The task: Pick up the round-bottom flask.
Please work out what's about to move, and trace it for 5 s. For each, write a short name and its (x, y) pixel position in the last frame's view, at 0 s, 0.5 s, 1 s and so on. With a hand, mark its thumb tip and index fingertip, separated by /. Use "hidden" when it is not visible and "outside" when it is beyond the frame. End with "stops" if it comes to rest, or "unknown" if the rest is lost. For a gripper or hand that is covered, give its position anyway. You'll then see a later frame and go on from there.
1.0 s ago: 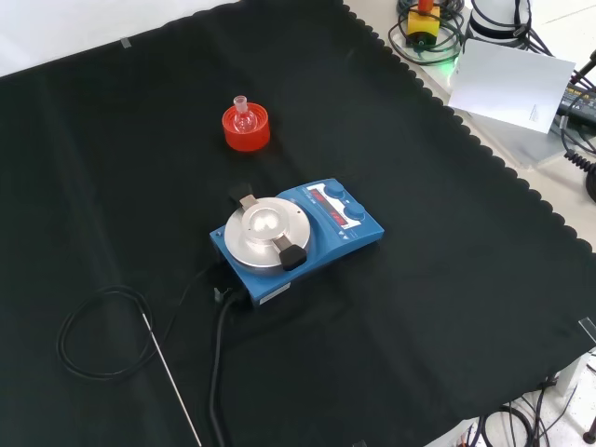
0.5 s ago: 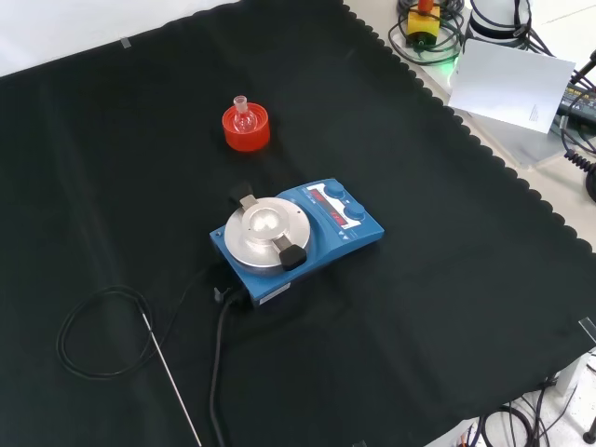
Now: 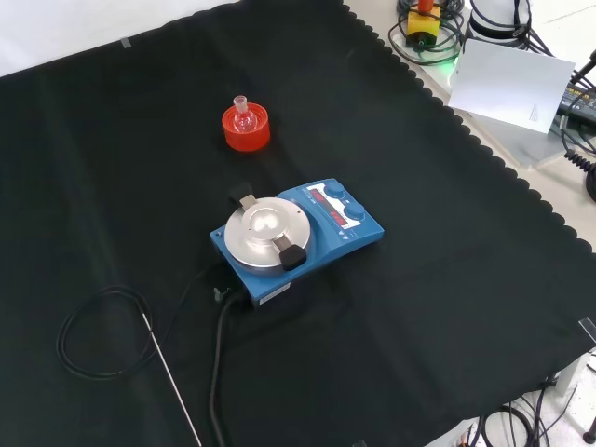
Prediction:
white and black five-fingered robot hand: outside outside outside (255, 44)/(213, 39) (257, 56)/(214, 49) (260, 72)/(216, 64) (261, 87)/(219, 82) (259, 95)/(215, 88) (258, 98)/(214, 92) (257, 102)/(214, 97) (255, 107)/(214, 103)

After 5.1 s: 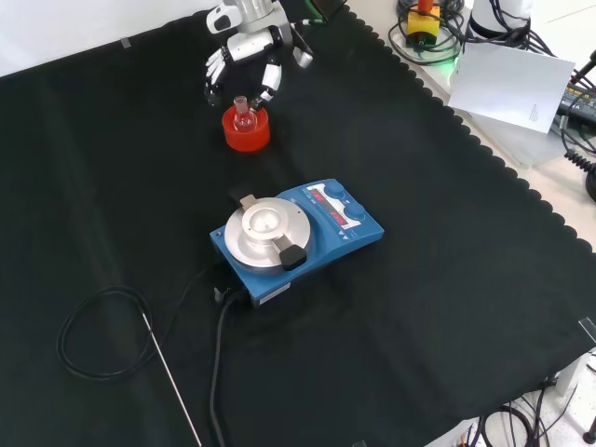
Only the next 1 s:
white and black five-fingered robot hand: (254, 108)/(214, 104) (253, 111)/(217, 108) (253, 112)/(227, 109)

